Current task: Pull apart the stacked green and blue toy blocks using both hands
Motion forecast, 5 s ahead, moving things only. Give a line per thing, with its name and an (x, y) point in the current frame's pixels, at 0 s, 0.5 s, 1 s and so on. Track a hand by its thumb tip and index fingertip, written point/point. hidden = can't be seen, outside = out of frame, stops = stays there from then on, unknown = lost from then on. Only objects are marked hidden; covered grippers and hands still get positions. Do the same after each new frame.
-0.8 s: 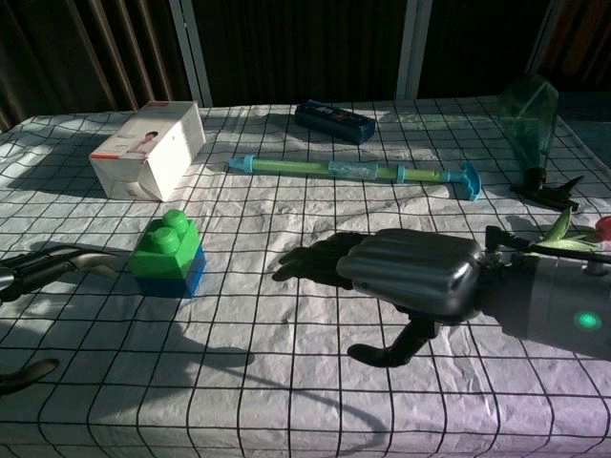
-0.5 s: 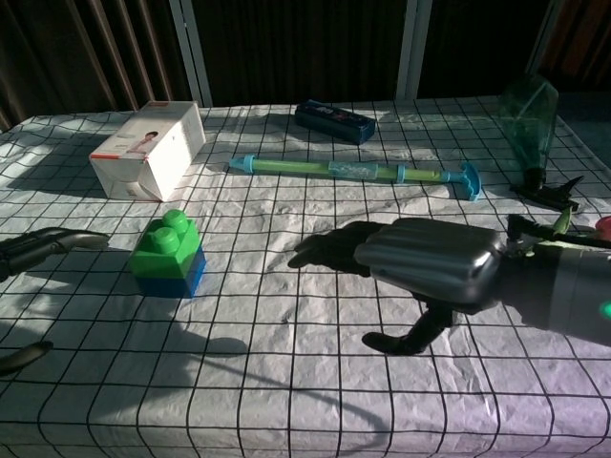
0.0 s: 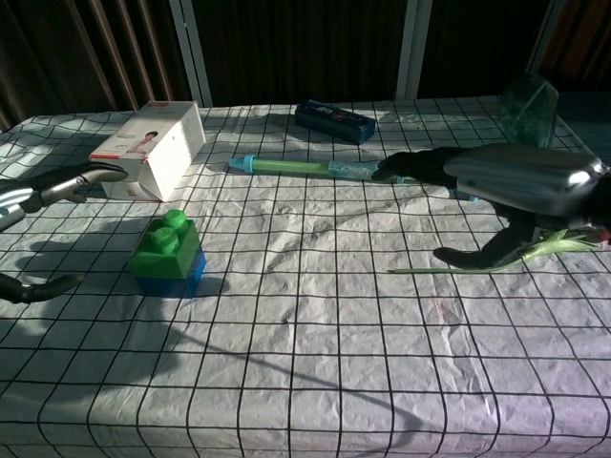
green toy block: (165, 248) (165, 248) (165, 248) (162, 243) (148, 217) (130, 164) (151, 153) (158, 144) (160, 141) (155, 132) (122, 112)
blue toy block: (172, 269) (172, 269) (172, 269) (169, 265) (164, 239) (164, 189) (185, 176) (193, 168) (202, 165) (220, 163) (282, 168)
left robot hand: (83, 278)/(127, 175) (152, 277)/(199, 190) (164, 281)/(210, 201) (165, 273)/(201, 213) (155, 240)/(181, 190) (141, 177)/(157, 120) (163, 163)/(174, 107) (169, 153)/(181, 97) (172, 152)/(185, 96) (169, 143)/(182, 89) (137, 121)/(149, 69)
right robot hand: (434, 252)/(372, 177) (475, 187)/(421, 110) (485, 171)/(432, 95) (490, 171)/(438, 97) (478, 165)/(429, 89) (418, 137)/(383, 63) (312, 151)/(286, 85) (230, 177)/(215, 110) (238, 168)/(221, 117) (251, 159)/(233, 122) (296, 154)/(281, 125)

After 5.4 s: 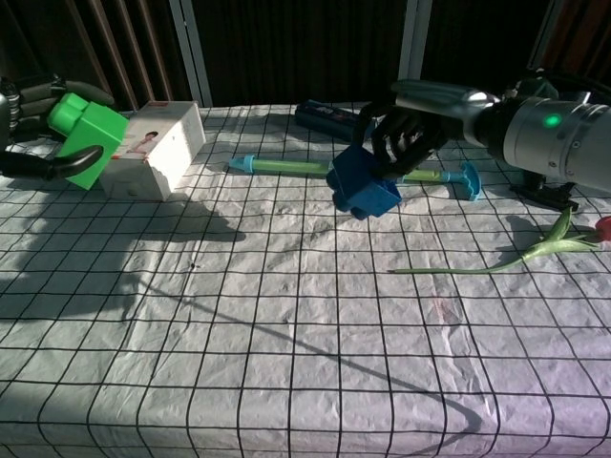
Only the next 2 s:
green toy block: (89, 139) (119, 236) (148, 262) (179, 274) (179, 274)
blue toy block: (363, 182) (405, 221) (384, 230) (375, 236) (375, 236)
left robot hand: (102, 150)/(114, 102) (129, 253)/(147, 208) (125, 258)/(148, 175) (89, 245)/(118, 149) outside
right robot hand: (378, 173)/(357, 144) (421, 213)/(396, 187) (424, 197)/(389, 132) (456, 161)/(417, 86) outside

